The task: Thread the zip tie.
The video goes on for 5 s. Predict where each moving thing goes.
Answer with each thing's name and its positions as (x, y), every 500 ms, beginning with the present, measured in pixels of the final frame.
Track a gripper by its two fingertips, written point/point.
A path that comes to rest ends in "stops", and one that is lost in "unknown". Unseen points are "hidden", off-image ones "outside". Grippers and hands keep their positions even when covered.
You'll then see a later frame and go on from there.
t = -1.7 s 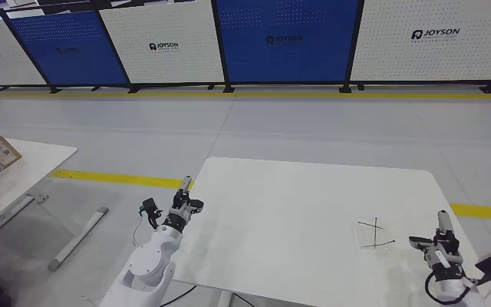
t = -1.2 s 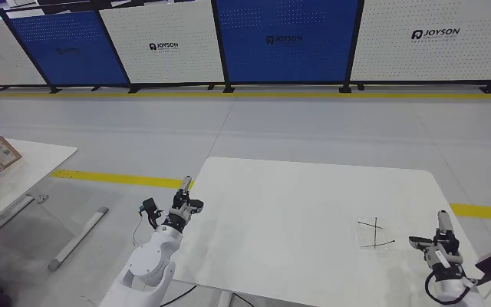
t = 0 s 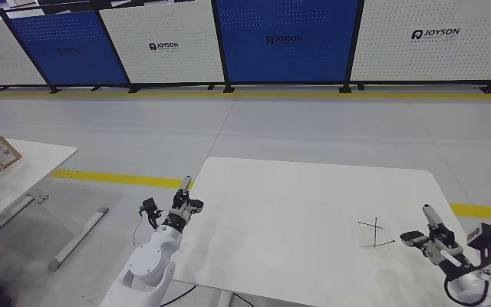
right gripper: (426, 206)/(402, 236) (414, 207)/(396, 237) (402, 207)/(390, 238) (390, 209)/(385, 239) (380, 212)/(382, 240) (371, 216)/(380, 242) (374, 220)/(388, 241) (377, 226)/(394, 244) (384, 230)/(403, 246) (392, 226)/(412, 244) (388, 224)/(410, 246)

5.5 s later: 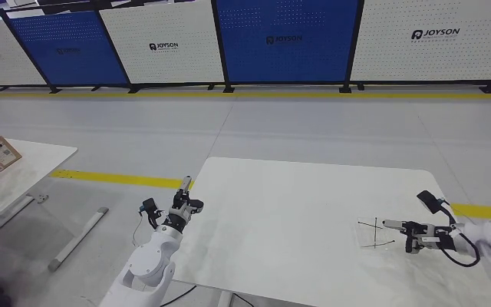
black zip tie: (379, 245) (379, 245) (379, 245) (379, 245) (379, 245) (382, 241) (384, 237) (388, 232) (394, 227) (384, 216) (375, 214)
right gripper: (384, 223)/(407, 249) (385, 227)/(405, 248) (387, 233)/(401, 247) (390, 236)/(400, 247) (391, 239)/(397, 246) (395, 235)/(399, 241) (398, 231)/(401, 237) (403, 227)/(405, 233) (410, 223)/(412, 229) (400, 213)/(402, 219) (390, 211)/(392, 218)

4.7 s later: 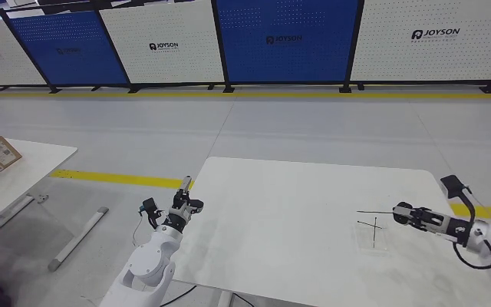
black zip tie: (377, 212) (373, 216) (373, 216) (359, 220) (348, 223) (350, 218) (345, 224) (339, 231) (327, 250) (323, 257) (326, 250)
right gripper: (394, 210)/(395, 216) (388, 213)/(390, 219) (388, 213)/(390, 219) (374, 215)/(375, 220) (362, 217)/(364, 222) (364, 213)/(366, 217) (359, 218)/(361, 223) (352, 223)/(354, 227) (340, 238)/(342, 243) (335, 245)/(338, 248) (338, 239)/(340, 243)

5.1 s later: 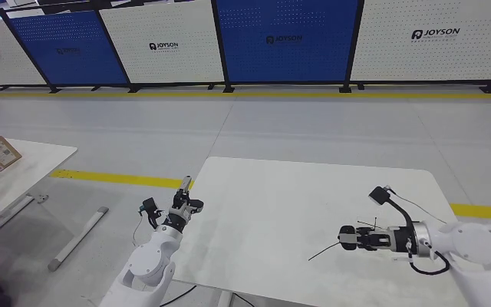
black zip tie: (326, 249) (325, 237) (326, 224) (326, 221) (320, 217) (317, 216) (317, 216) (317, 216) (316, 216) (301, 213) (297, 212)
left gripper: (189, 177)/(201, 205) (189, 177)/(201, 205) (189, 177)/(201, 205) (189, 177)/(201, 205) (189, 177)/(201, 205) (189, 177)/(201, 205) (203, 182)/(212, 212) (221, 187)/(227, 220) (234, 193)/(239, 227) (247, 188)/(255, 225) (256, 189)/(264, 228)
right gripper: (338, 238)/(341, 242) (338, 228)/(340, 232) (339, 217)/(341, 220) (339, 214)/(341, 218) (333, 210)/(335, 214) (329, 209)/(331, 213) (328, 210)/(331, 213) (328, 210)/(331, 213) (328, 209)/(330, 213) (311, 205)/(314, 209) (307, 206)/(309, 209)

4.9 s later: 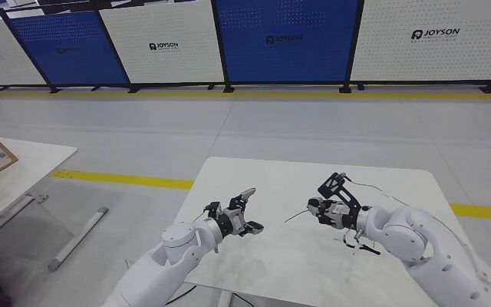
black zip tie: (298, 213) (293, 209) (292, 210) (292, 211) (291, 212) (282, 213) stops
left gripper: (255, 189)/(262, 228) (261, 190)/(270, 229) (265, 191)/(275, 230) (270, 192)/(280, 231) (275, 193)/(285, 231) (276, 192)/(287, 231) (276, 193)/(288, 232) (276, 193)/(288, 232) (277, 194)/(288, 230) (282, 203)/(288, 224) (286, 211)/(288, 219)
right gripper: (308, 206)/(310, 210) (302, 203)/(304, 206) (301, 203)/(303, 206) (300, 204)/(302, 207) (299, 205)/(301, 208) (290, 206)/(291, 209) stops

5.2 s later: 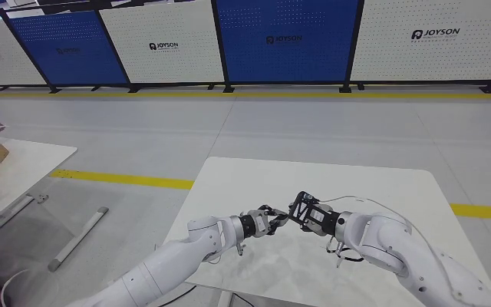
left gripper: (288, 214)/(288, 217) (285, 213)/(286, 217) (282, 212)/(283, 216) (279, 208)/(281, 213) (278, 206)/(281, 211) (281, 207)/(283, 212) (283, 209)/(286, 214) (287, 212)/(289, 217) stops
right gripper: (289, 207)/(291, 210) (294, 215)/(305, 201) (298, 218)/(323, 200) (304, 219)/(330, 214) (311, 217)/(329, 225) (316, 213)/(325, 228) (318, 211)/(320, 230) (311, 212)/(312, 232) (305, 213)/(306, 234) (302, 215)/(303, 234) (298, 219)/(299, 229)

